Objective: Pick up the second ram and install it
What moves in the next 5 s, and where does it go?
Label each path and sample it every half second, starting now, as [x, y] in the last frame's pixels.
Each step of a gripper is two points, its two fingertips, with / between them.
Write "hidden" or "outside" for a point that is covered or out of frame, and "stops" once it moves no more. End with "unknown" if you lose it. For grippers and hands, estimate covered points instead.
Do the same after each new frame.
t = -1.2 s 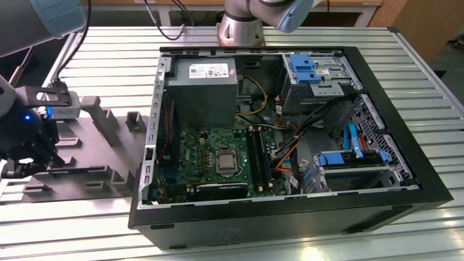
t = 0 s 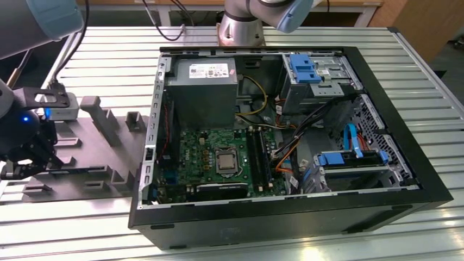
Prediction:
gripper: [58, 170]/[58, 171] [58, 171]/[58, 171] [58, 171]/[58, 171] [58, 171]/[58, 171] [59, 169]/[57, 173] [61, 163]/[55, 178] [62, 160]/[53, 181] stops

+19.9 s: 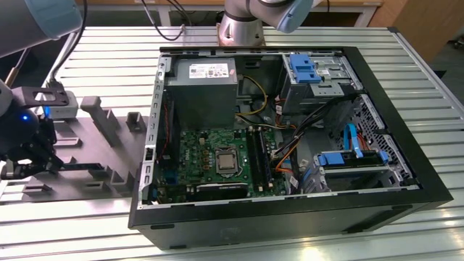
black RAM stick: [65, 167] [64, 167] [64, 166] [63, 166] [63, 165] [62, 164] [61, 163] [60, 163] stops
gripper: [58, 170]/[58, 171] [58, 170]/[58, 170] [57, 169]/[57, 170] [57, 168]/[56, 169] [56, 168]/[55, 169] [55, 167]/[55, 168] [54, 166]/[54, 167] [53, 165]/[52, 166] [52, 165]/[52, 165] stops

